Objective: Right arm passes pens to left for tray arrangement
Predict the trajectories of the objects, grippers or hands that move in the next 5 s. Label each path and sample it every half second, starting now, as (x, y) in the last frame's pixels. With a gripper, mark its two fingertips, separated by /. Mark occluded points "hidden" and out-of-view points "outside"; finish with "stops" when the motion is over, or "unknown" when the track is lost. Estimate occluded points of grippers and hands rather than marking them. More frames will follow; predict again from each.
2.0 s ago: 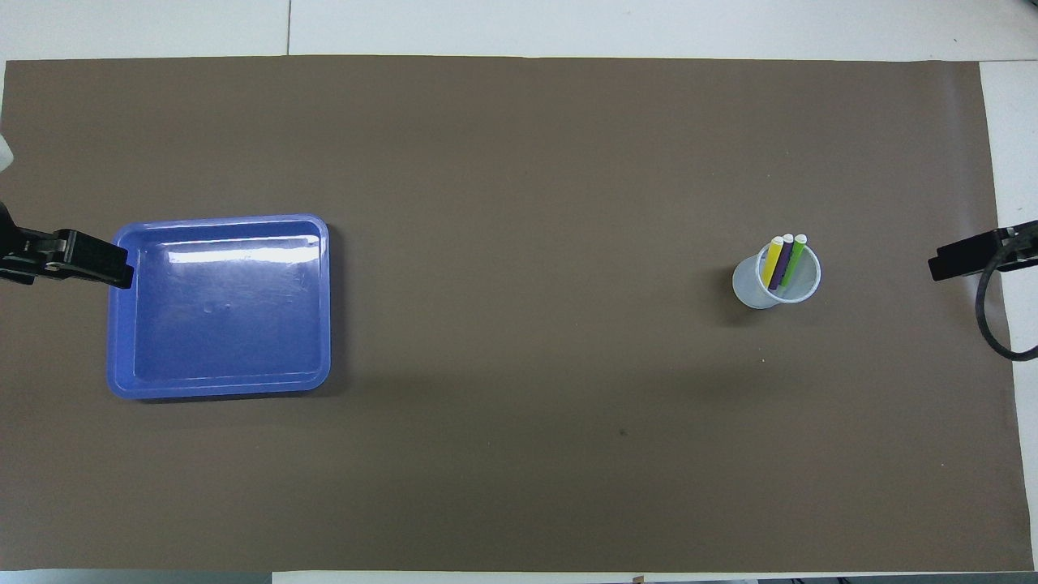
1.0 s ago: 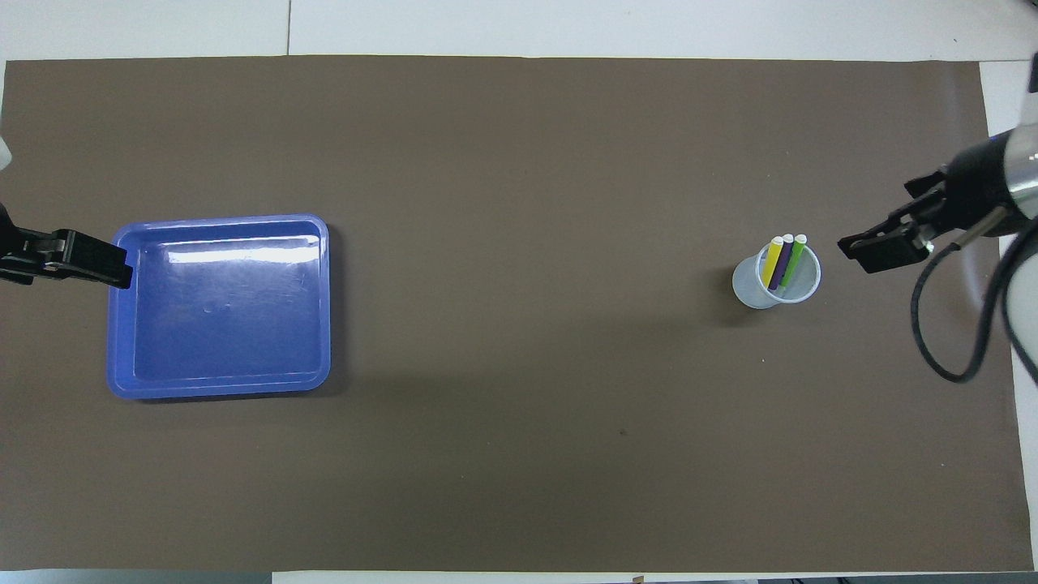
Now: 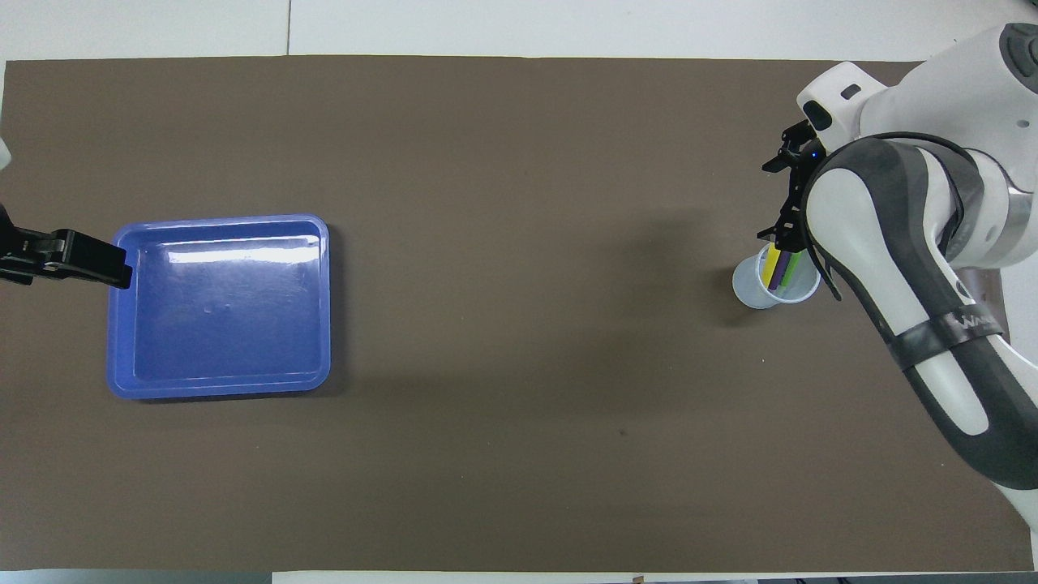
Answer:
yellow pen: (769, 268) (769, 268) (769, 268) (769, 268) (769, 268) (769, 269) (776, 271) (795, 271) (793, 270) (611, 239) (436, 250)
robot's left gripper: (118, 276)/(26, 273) (119, 276)/(27, 273) (120, 276)/(28, 273) (120, 276)/(28, 273) (120, 276)/(28, 273) (120, 276)/(28, 273) (122, 276)/(30, 273) (120, 276)/(28, 274) (127, 277)/(35, 283) (218, 238)/(155, 304) (305, 221)/(285, 317)
robot's right gripper: (767, 170)/(762, 233) (777, 199)/(775, 257) (772, 217)/(771, 267) (767, 228)/(765, 273) (770, 228)/(768, 269) (774, 238)/(772, 258) (775, 240)/(774, 254) (796, 235)/(793, 247) (808, 225)/(798, 235) (653, 193)/(640, 187) (461, 235)/(450, 223)

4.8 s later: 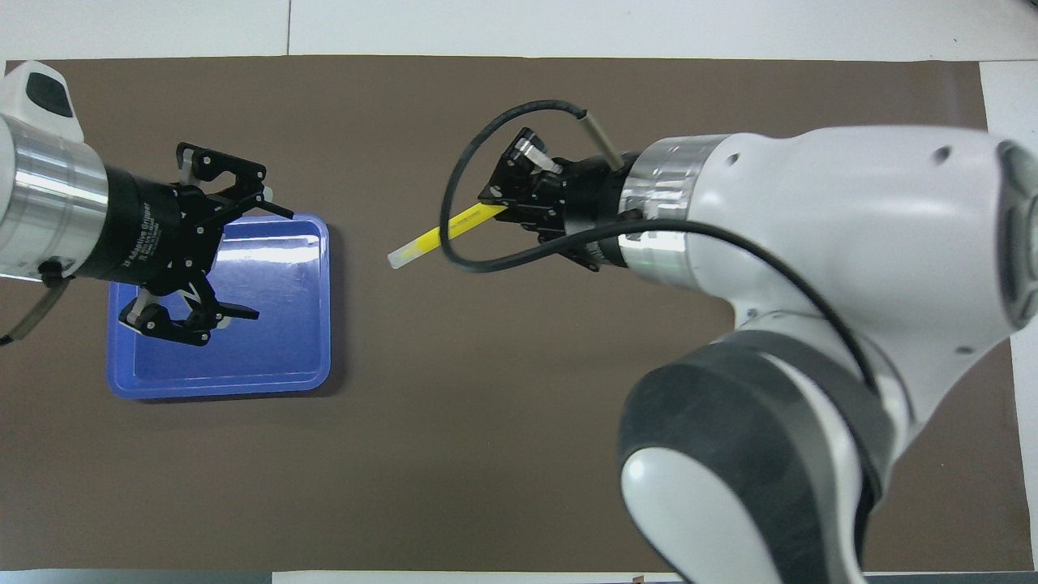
yellow pen: (446, 234) (415, 287) (413, 292) (415, 291) (417, 289) (418, 289) (421, 287) (420, 280) (377, 258) (268, 290) (208, 309)
robot's left gripper: (280, 214)/(248, 306) (320, 227)/(329, 322) (345, 237)/(378, 316) (391, 259)/(419, 340) (398, 264)/(420, 325) (404, 273)/(420, 316) (411, 286)/(416, 300) (410, 282)/(415, 296) (366, 252)/(368, 268) (260, 265)/(253, 279) (200, 298)/(189, 303)
robot's right gripper: (498, 208)/(486, 195) (459, 269)/(448, 258) (462, 271)/(451, 260) (464, 270)/(453, 258) (466, 269)/(455, 257) (467, 268)/(456, 256) (468, 267)/(456, 255) (481, 273)/(452, 243) (530, 274)/(466, 226) (650, 268)/(579, 252) (765, 262)/(689, 270)

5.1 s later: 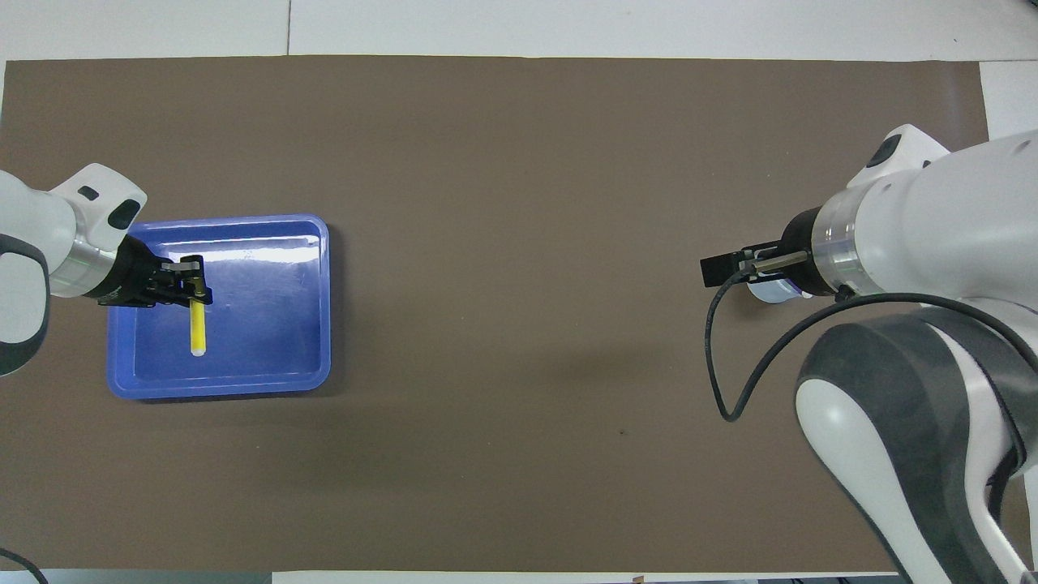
yellow pen: (198, 311) (233, 298) (252, 302) stops
purple pen: (785, 274) (785, 274) (785, 274) (785, 274) (785, 274) (785, 274) (786, 273) (772, 267) (746, 256) (631, 253) (513, 271)
robot's left gripper: (204, 295)/(193, 298) (241, 286)/(231, 287) (260, 293)/(250, 293) (263, 294)/(250, 296) (277, 290)/(223, 296) (275, 290)/(220, 297) (257, 268)/(192, 284) (248, 243)/(183, 290) (257, 237)/(202, 304) (282, 230)/(238, 305) (345, 211)/(325, 298)
robot's right gripper: (787, 256)/(711, 270) (825, 247)/(764, 260) (826, 268)/(774, 278) (829, 277)/(783, 284) (826, 280)/(786, 288) (821, 286)/(787, 293) (811, 290)/(800, 293) (827, 285)/(815, 288) (829, 260)/(814, 266) (661, 270)/(649, 279) (528, 296)/(514, 302)

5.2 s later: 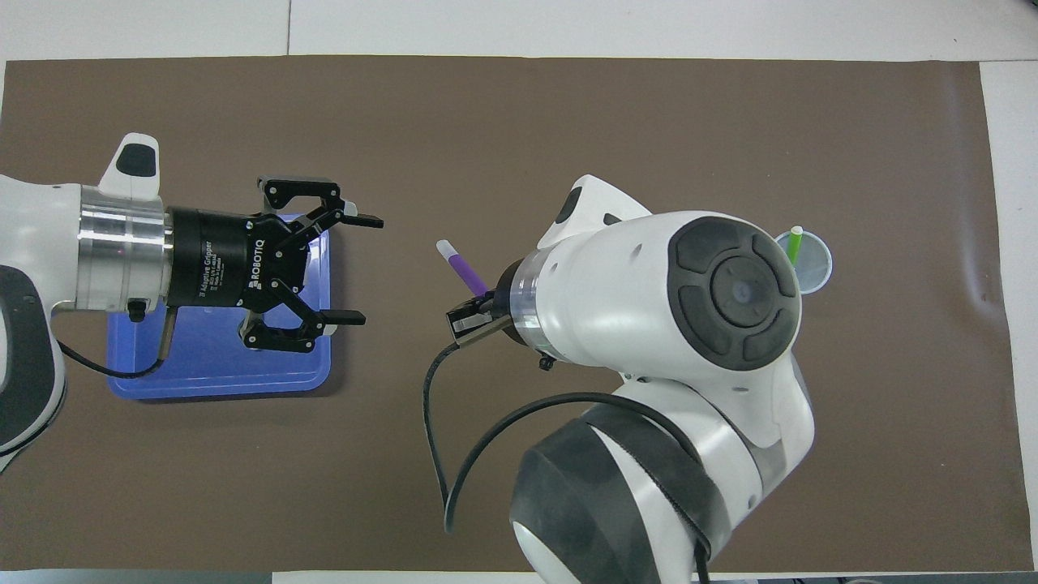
purple pen: (469, 277) (463, 269) (454, 270) (453, 272) (454, 273) (453, 273) (449, 268) (410, 259) (324, 270) (227, 304) (193, 317)
robot's left gripper: (372, 222)/(357, 309) (407, 236)/(393, 318) (437, 227)/(428, 307) (455, 236)/(451, 293) (463, 248)/(460, 286) (464, 261)/(462, 279) (453, 254)/(452, 269) (415, 238)/(414, 252) (325, 252)/(321, 264) (231, 298)/(221, 304) (202, 322)/(192, 324)
robot's right gripper: (495, 300)/(481, 306) (489, 292)/(474, 296) (478, 297)/(463, 302) (479, 295)/(465, 300) (478, 296)/(464, 301) (479, 293)/(465, 298) (527, 291)/(486, 303) (672, 248)/(597, 264) (753, 214)/(682, 238) (818, 193)/(761, 207) (815, 207)/(768, 214)

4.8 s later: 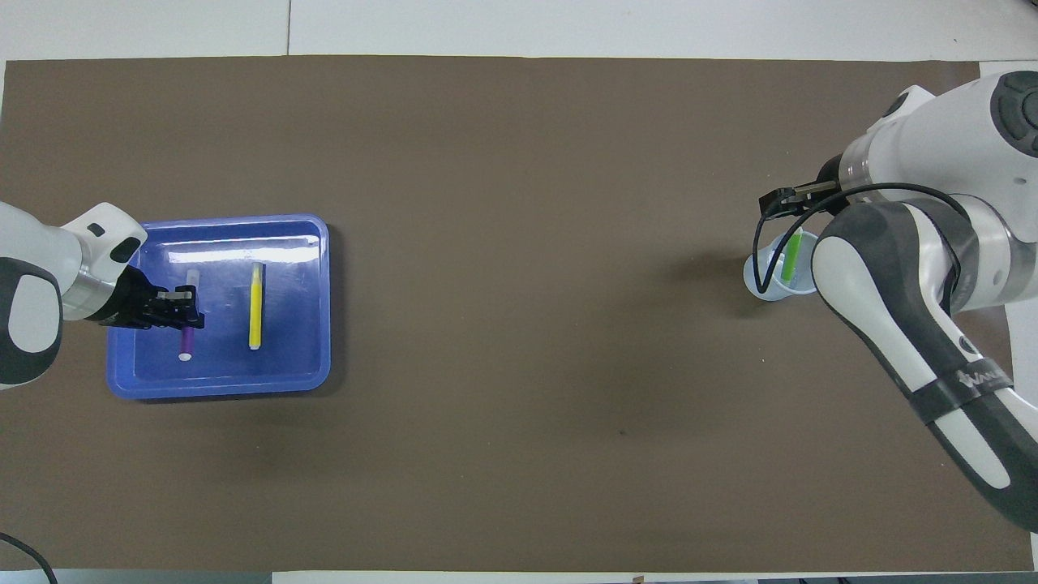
purple pen: (188, 315) (203, 323) (210, 329) (214, 331) (212, 331) (212, 331) (212, 331) (212, 331) (212, 331) (212, 331) hidden
green pen: (790, 261) (790, 261) (790, 261) (792, 259) (799, 254) (808, 235) (642, 269) (490, 252) (459, 269) stops
robot's left gripper: (197, 319)/(186, 321) (212, 329)/(202, 330) (216, 332)/(205, 334) (231, 327)/(180, 336) (230, 325)/(175, 334) (216, 288)/(156, 309) (261, 225)/(221, 294) (295, 189)/(302, 279) (378, 228)/(408, 318) (398, 224)/(432, 305) (419, 225)/(453, 302)
robot's right gripper: (817, 203)/(766, 211) (813, 214)/(772, 221) (815, 225)/(774, 232) (804, 230)/(787, 233) (809, 225)/(797, 227) (833, 192)/(817, 195) (678, 230)/(663, 224) (531, 238)/(521, 225) (489, 266)/(481, 254) (495, 266)/(486, 254) (498, 263)/(489, 251)

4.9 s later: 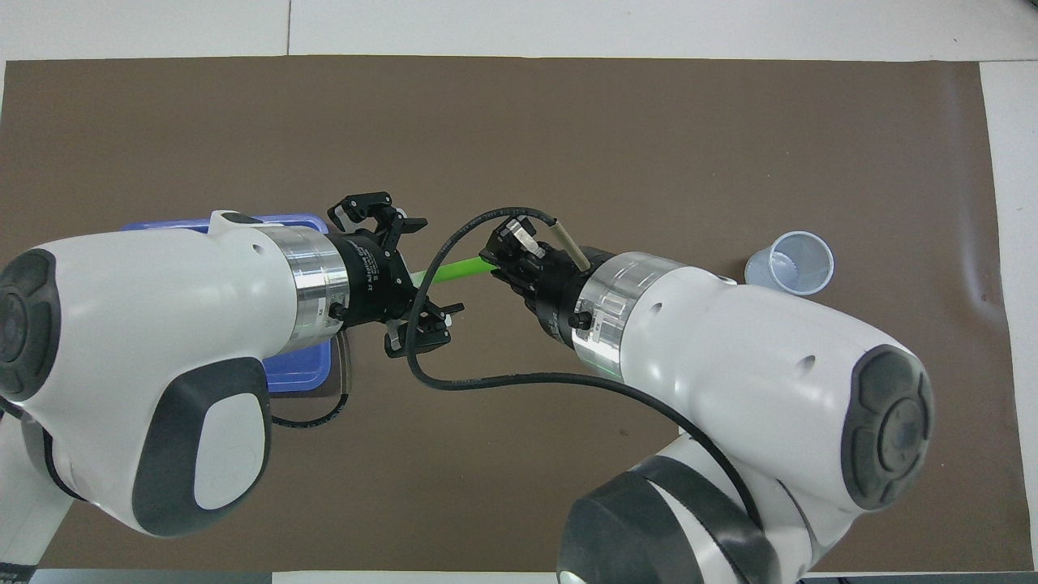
green pen: (454, 271) (456, 269) (458, 266) (461, 263) (438, 243) (388, 229) (281, 254) (184, 312) (149, 338) (159, 340) (178, 338)
robot's left gripper: (418, 225)/(452, 302) (423, 229)/(453, 295) (443, 255)/(451, 273) (444, 255)/(451, 272) (433, 245)/(439, 259) (374, 215)/(379, 231) (265, 240)/(264, 255) (165, 295)/(157, 304) (143, 328)/(132, 331) (172, 329)/(161, 331) (181, 324)/(163, 328)
robot's right gripper: (497, 264)/(489, 252) (499, 263)/(490, 251) (502, 256)/(494, 244) (503, 256)/(494, 243) (515, 276)/(483, 226) (604, 281)/(542, 236) (809, 255)/(733, 252) (902, 265)/(822, 271) (953, 245)/(872, 253) (969, 252)/(886, 260) (980, 259)/(895, 266)

